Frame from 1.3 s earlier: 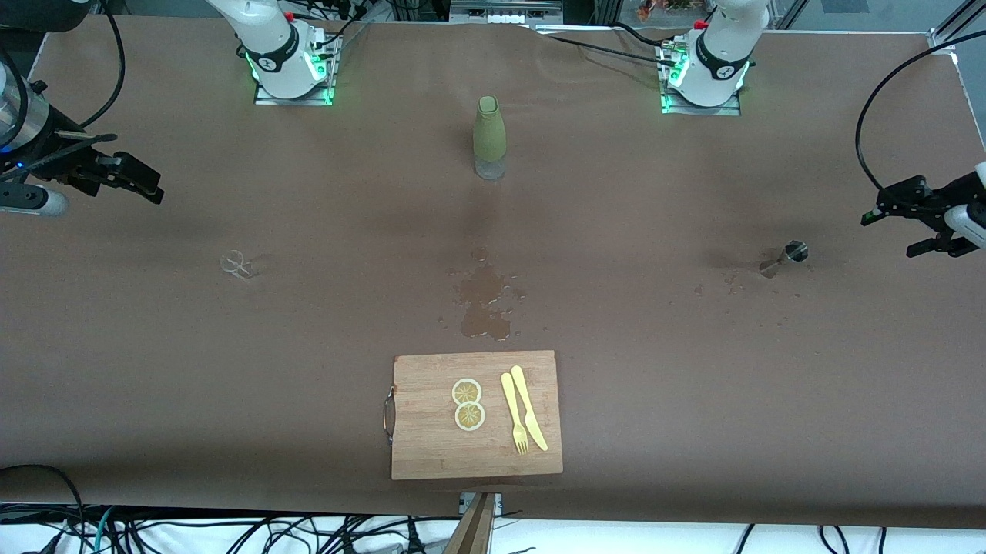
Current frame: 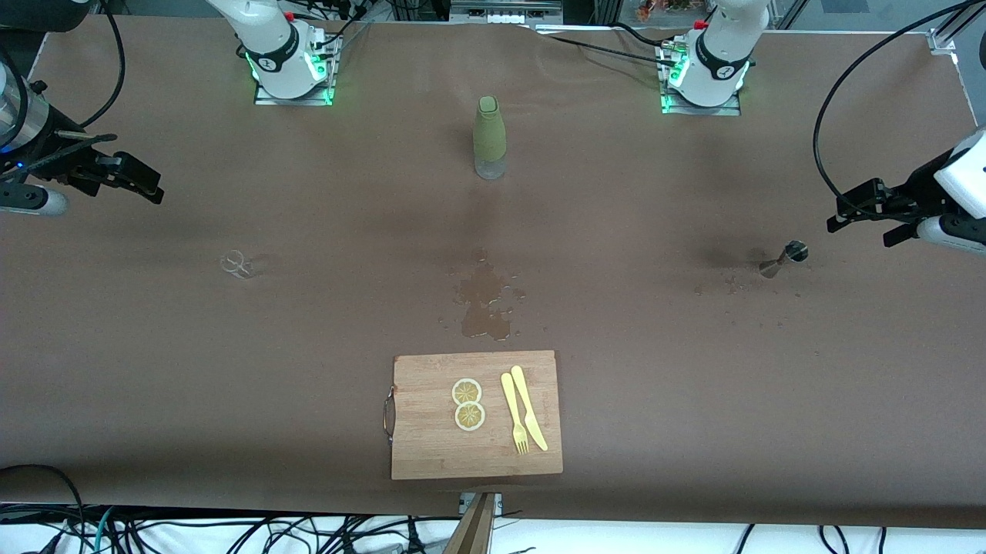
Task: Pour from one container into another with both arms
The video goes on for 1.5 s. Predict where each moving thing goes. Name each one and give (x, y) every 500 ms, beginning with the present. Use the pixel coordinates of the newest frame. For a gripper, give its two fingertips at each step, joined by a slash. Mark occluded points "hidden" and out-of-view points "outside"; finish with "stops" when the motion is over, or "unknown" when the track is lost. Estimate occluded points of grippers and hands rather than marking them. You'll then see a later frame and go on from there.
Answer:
robot's left gripper: (831, 227)/(882, 240) (818, 213)/(877, 225) (784, 188)/(844, 190) (816, 183)/(877, 184)

